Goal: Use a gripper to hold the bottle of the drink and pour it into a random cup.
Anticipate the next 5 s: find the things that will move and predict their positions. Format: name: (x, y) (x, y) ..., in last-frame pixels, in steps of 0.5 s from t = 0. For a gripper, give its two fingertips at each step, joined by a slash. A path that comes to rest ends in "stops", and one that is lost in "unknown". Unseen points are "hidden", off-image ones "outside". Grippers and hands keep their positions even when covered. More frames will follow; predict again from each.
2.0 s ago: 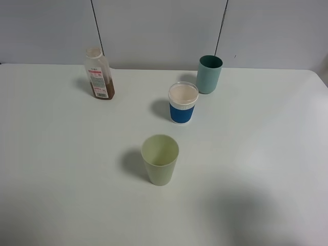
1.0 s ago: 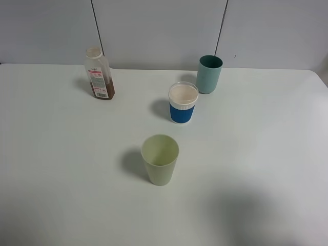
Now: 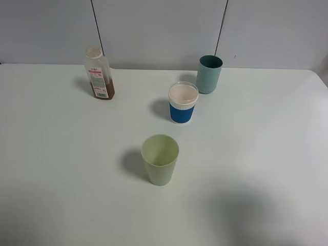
black two-finger gripper: outside outside outside outside outside outside outside (49, 93)/(24, 86) (59, 89)/(36, 85) (64, 83)/(42, 78) (65, 85)/(41, 80)

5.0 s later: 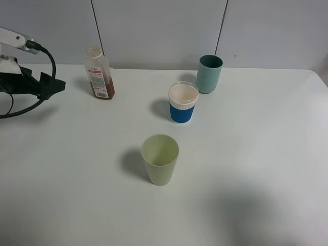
black two-finger gripper: (65, 85)/(41, 80) (71, 78)/(50, 69) (85, 82)/(67, 65) (92, 79)/(77, 62) (97, 84)/(87, 66) (99, 89)/(90, 65) (101, 96)/(93, 72) (107, 95)/(99, 72) (108, 92)/(101, 73) (109, 88)/(102, 74) (110, 83)/(104, 73)

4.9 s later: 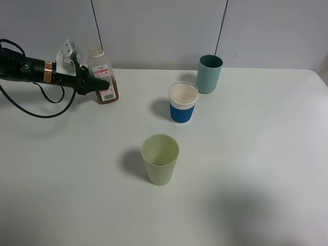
clear plastic bottle of brown drink: (103, 77) (107, 63) (104, 41) (101, 20) (71, 35) (53, 63) (74, 85) (91, 105) (90, 109) (88, 113) (87, 114)
black two-finger gripper: (110, 85)/(104, 74) (114, 73)/(106, 63) (113, 49)/(104, 41) (112, 25)/(102, 19) (85, 42)/(67, 37) (68, 73)/(48, 67) (84, 98)/(64, 87) (97, 119)/(78, 102) (94, 124)/(77, 103) (92, 128)/(77, 104) (91, 129)/(76, 104)

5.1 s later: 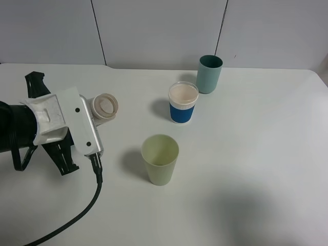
clear plastic bottle of brown drink: (86, 114) (84, 111) (88, 114) (96, 114) (104, 110) (119, 118) (119, 120) (119, 121) (119, 121) (118, 121) (117, 119)
black two-finger gripper: (90, 129)/(76, 104) (87, 126)/(75, 99) (91, 128)/(83, 100) (99, 129)/(95, 100) (106, 126)/(104, 95) (117, 133)/(119, 103) (116, 134)/(119, 104) (115, 136)/(119, 105) (114, 136)/(120, 105) (113, 135)/(119, 105) (112, 134)/(118, 104)

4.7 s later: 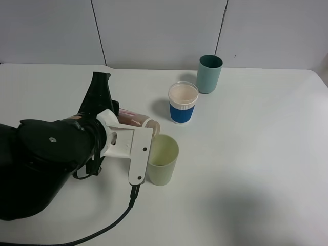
clear plastic bottle of brown drink: (118, 120) (117, 119) (116, 118) (116, 118) (116, 117) (120, 114) stops
black two-finger gripper: (112, 135)/(118, 105) (111, 134)/(118, 104) (110, 133)/(118, 104) (110, 133)/(118, 104) (110, 133)/(118, 104) (113, 129)/(122, 99) (115, 130)/(124, 101) stops

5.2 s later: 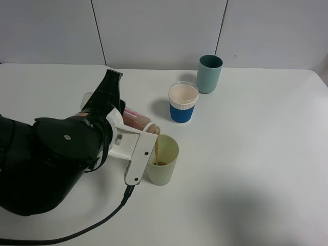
clear plastic bottle of brown drink: (119, 114) (119, 114) (119, 114) (119, 113) (121, 112) (122, 110) (122, 108) (123, 106) (124, 105) (124, 103) (125, 102)
black two-finger gripper: (112, 130)/(125, 102) (112, 130)/(125, 102) (112, 130)/(126, 102) (112, 130)/(126, 102) (113, 128)/(127, 101) (113, 126)/(128, 99) (114, 125)/(129, 97) (115, 123)/(130, 96) (115, 122)/(131, 94) (115, 120)/(132, 94) (115, 119)/(133, 93)

